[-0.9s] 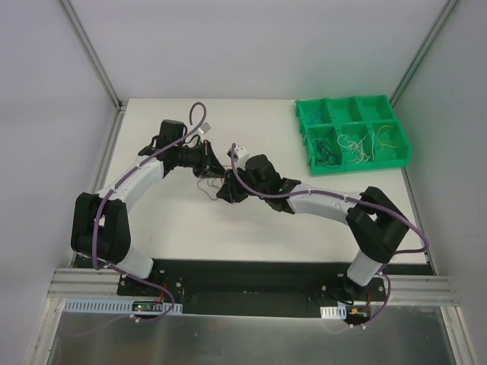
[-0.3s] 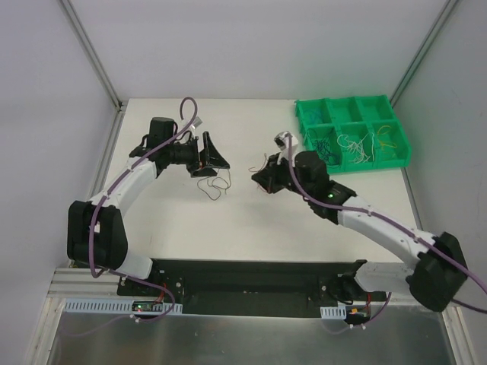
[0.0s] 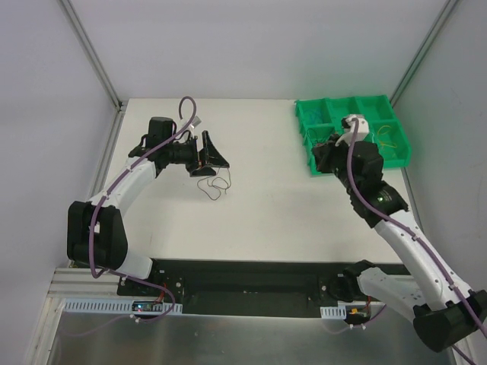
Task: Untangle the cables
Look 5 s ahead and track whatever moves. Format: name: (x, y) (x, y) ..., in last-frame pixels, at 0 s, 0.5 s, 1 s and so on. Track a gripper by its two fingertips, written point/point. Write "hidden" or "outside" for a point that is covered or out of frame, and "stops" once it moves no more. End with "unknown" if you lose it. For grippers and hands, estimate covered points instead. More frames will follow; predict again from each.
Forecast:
thin dark brown cable: (215, 183) (215, 183) (215, 183) (215, 183) (215, 183) (215, 183) (215, 183) (215, 183) (220, 183) (226, 182) (250, 167)
thin red-orange cable: (319, 147) hidden (352, 90) (342, 101) hidden (343, 115) stops
robot's left gripper: (217, 171)/(229, 164) (218, 172)/(230, 164) (220, 174)/(232, 166) (220, 176)/(232, 167) (220, 176)/(232, 167) (203, 168)/(215, 157) (187, 158)/(199, 147) (166, 161)/(174, 144) stops
robot's right gripper: (313, 149)/(313, 149) (355, 97)/(355, 97) (350, 74)/(350, 74) (342, 87)/(343, 87) (335, 113)/(345, 118) (265, 143)/(287, 143) (209, 176)/(231, 168) (212, 187)/(230, 175) (213, 191)/(231, 179) (222, 182)/(228, 179) (248, 179)/(248, 179)

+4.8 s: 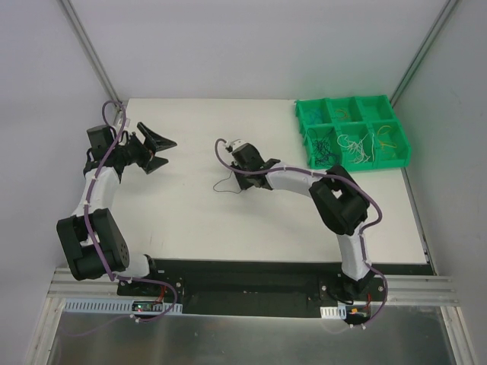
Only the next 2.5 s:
thin dark brown cable: (231, 181) (289, 139) (345, 100) (373, 94) (375, 103) hidden
robot's left gripper: (167, 158)/(175, 142) (176, 158)/(182, 142) (199, 163)/(206, 149) (203, 163)/(210, 151) (208, 165)/(215, 154) (210, 166)/(217, 155)
robot's right gripper: (241, 182)/(241, 182) (273, 152)/(273, 152) (361, 106)/(361, 106) (385, 103)/(385, 103) (383, 97)/(389, 101) (365, 114)/(378, 121)

